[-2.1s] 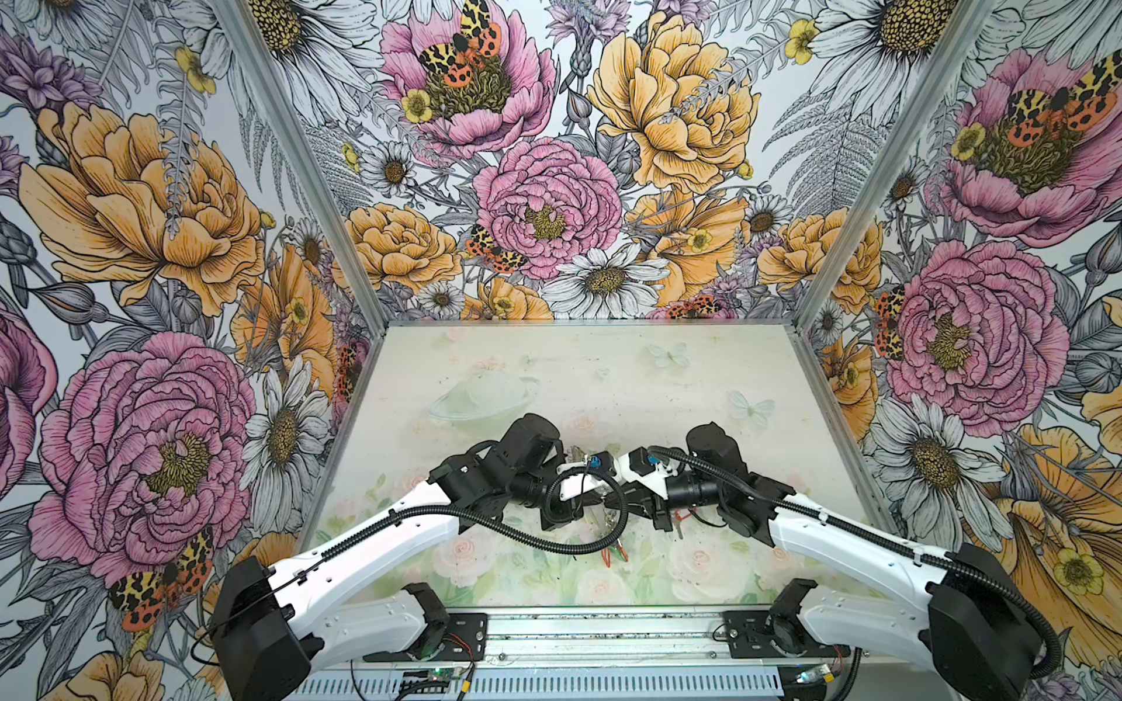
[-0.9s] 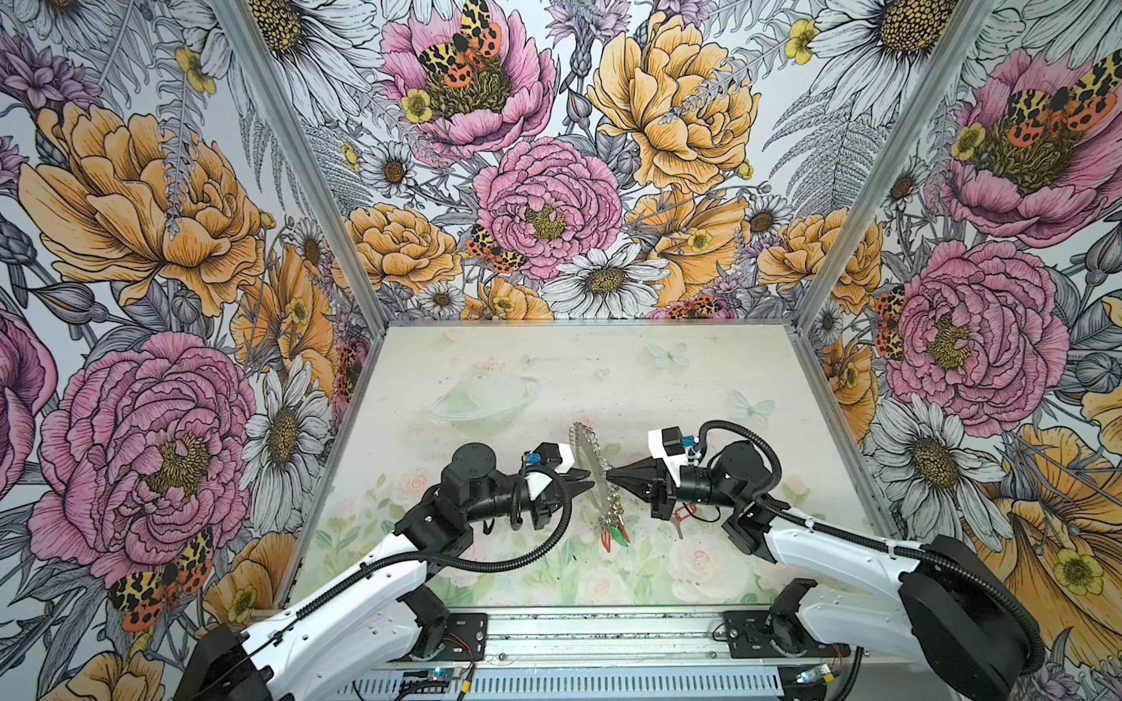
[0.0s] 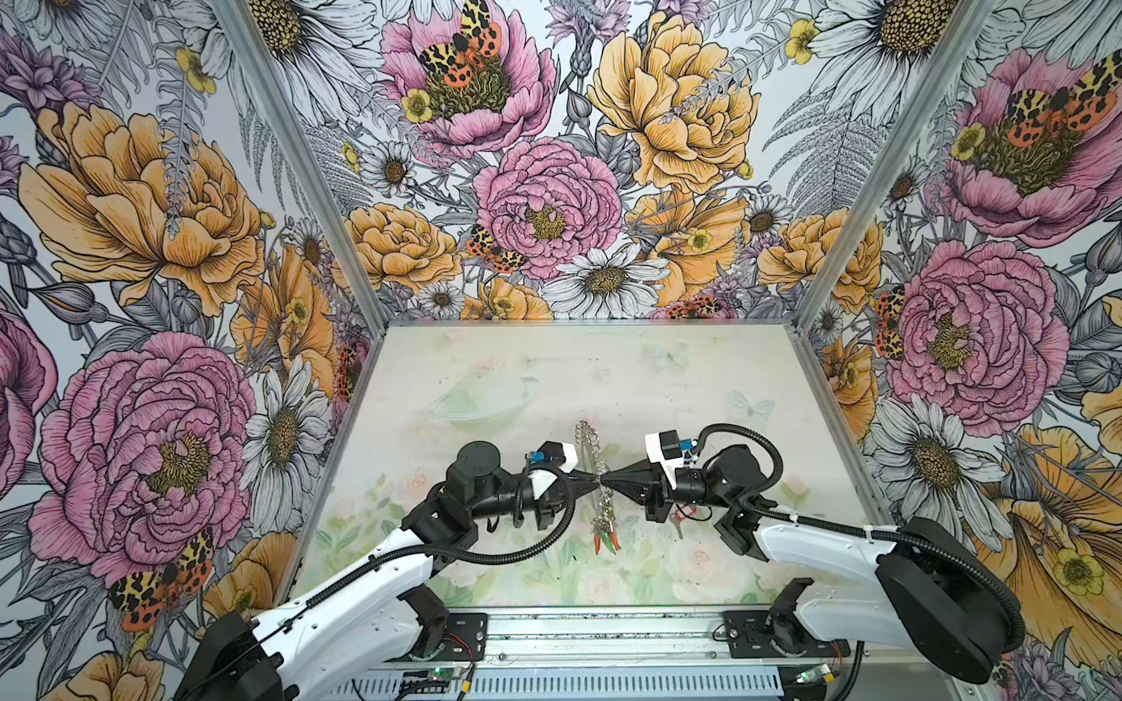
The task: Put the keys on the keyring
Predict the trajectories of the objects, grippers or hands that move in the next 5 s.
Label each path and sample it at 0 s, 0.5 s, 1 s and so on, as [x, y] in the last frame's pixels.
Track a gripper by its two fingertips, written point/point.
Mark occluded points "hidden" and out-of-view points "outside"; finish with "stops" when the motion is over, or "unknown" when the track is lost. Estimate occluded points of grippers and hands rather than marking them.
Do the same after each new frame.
metal keyring disc with tagged keys: [594, 480] [594, 485] [593, 487] [593, 489] [594, 496] [596, 503] [595, 504] [594, 495] [593, 488] [592, 485] [600, 492]
robot's left gripper: [596, 479]/[598, 485] [596, 481]/[597, 484] [598, 480]/[598, 480] [598, 484]/[598, 484] [603, 495]/[603, 495] [603, 501]/[603, 501] [600, 499]/[600, 499] [589, 481]/[592, 488] stops
robot's right gripper: [601, 478]/[601, 478] [600, 480]/[600, 480] [605, 485]/[606, 475] [611, 498]/[612, 487] [608, 503]/[608, 490] [606, 500]/[606, 496] [605, 497]/[605, 497] [608, 490]/[608, 489] [604, 478]/[604, 477] stops

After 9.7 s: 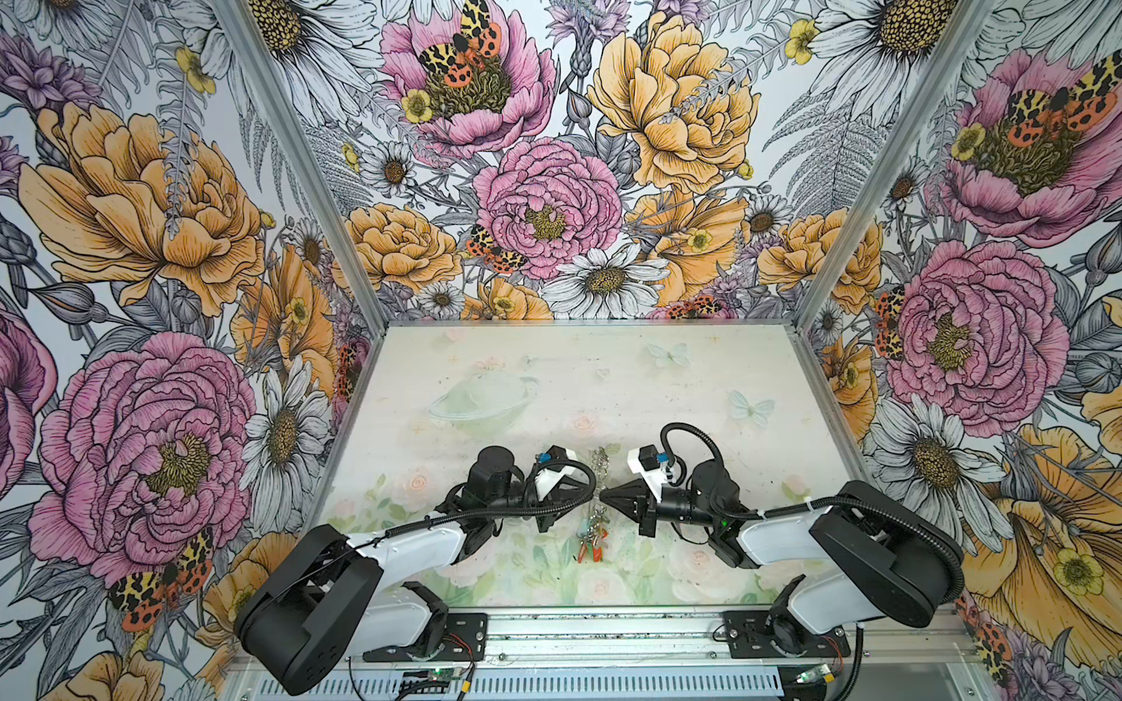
robot's left gripper: [589, 489]/[591, 496] [591, 495]/[592, 500] [593, 500]/[593, 500] [593, 500]/[593, 500] [593, 497]/[593, 497] [596, 500]/[596, 500] [601, 508]/[601, 508] [602, 513]/[602, 513] [600, 514]/[600, 514] [590, 493]/[592, 503] [596, 494]/[597, 499]

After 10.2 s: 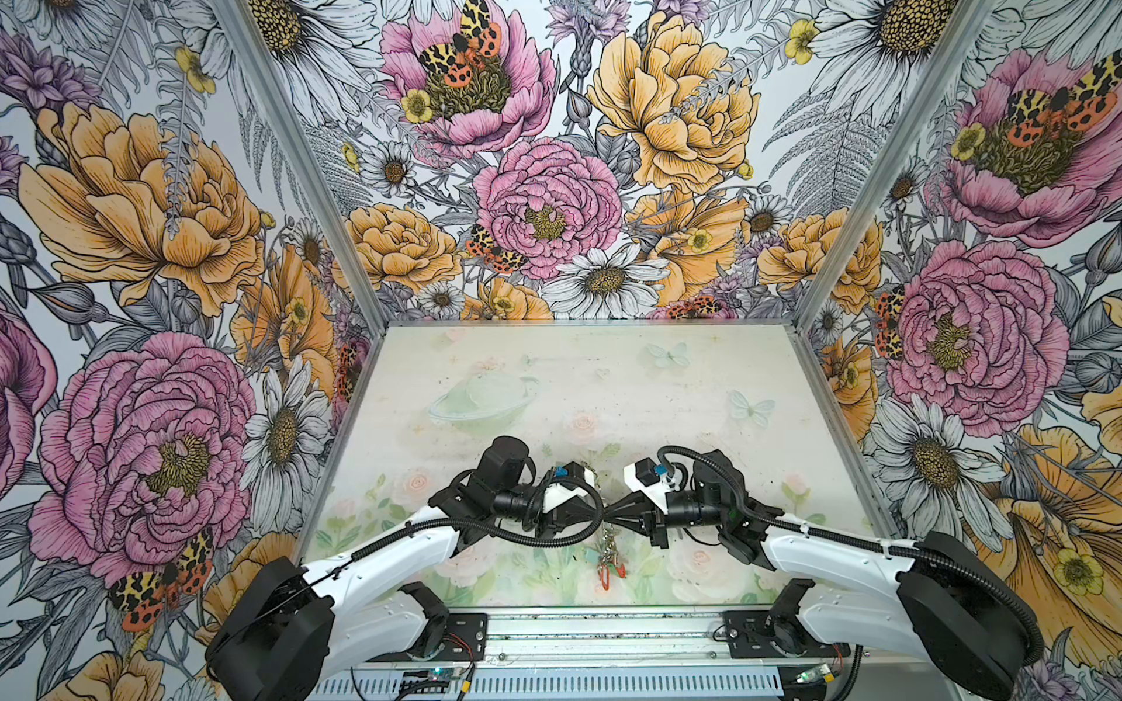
robot's right gripper: [603, 517]/[603, 513] [600, 516]/[601, 516] [606, 507]/[606, 507] [604, 496]/[604, 496] [602, 497]/[602, 497] [600, 496]/[600, 496] [599, 495]/[599, 495] [599, 503]/[600, 495] [599, 520]/[600, 506] [589, 503]/[589, 493] [611, 485]/[617, 477]

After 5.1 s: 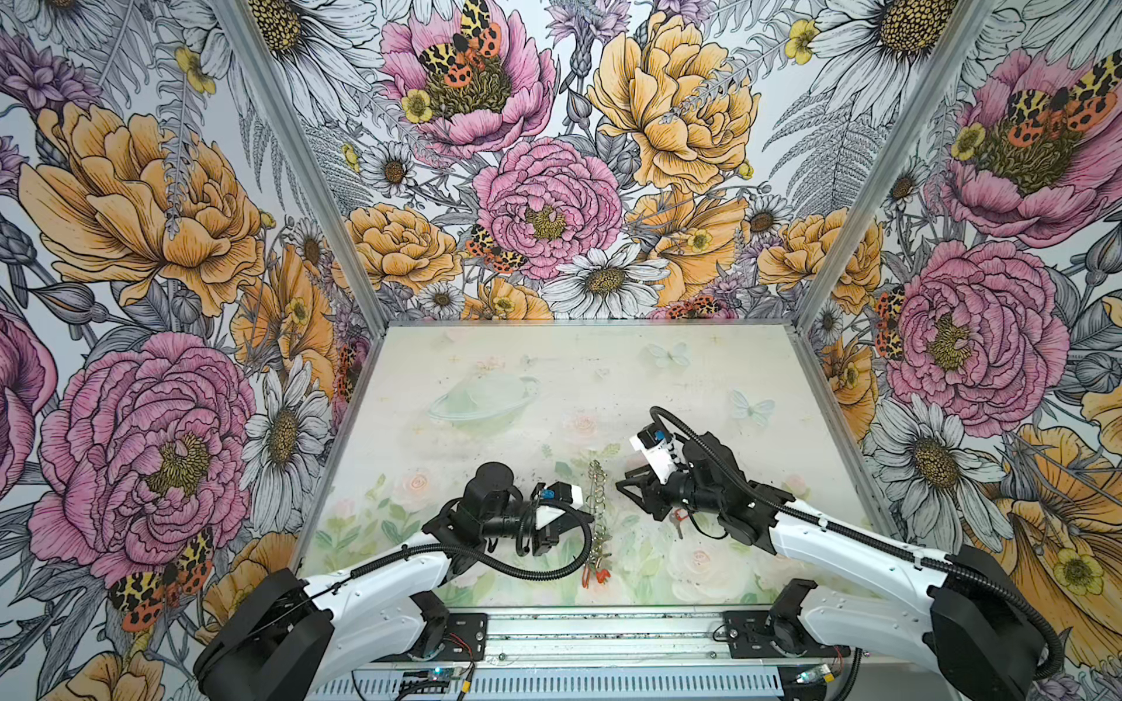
robot's right gripper: [618, 484]/[626, 476] [675, 487]/[688, 488] [679, 510]/[689, 511] [669, 508]/[676, 509] [668, 510]/[668, 510] [676, 522]/[676, 521] [674, 524]/[678, 522] [675, 512]/[684, 509] [682, 529]/[688, 528] [677, 529]/[680, 528] [673, 528]/[673, 528]

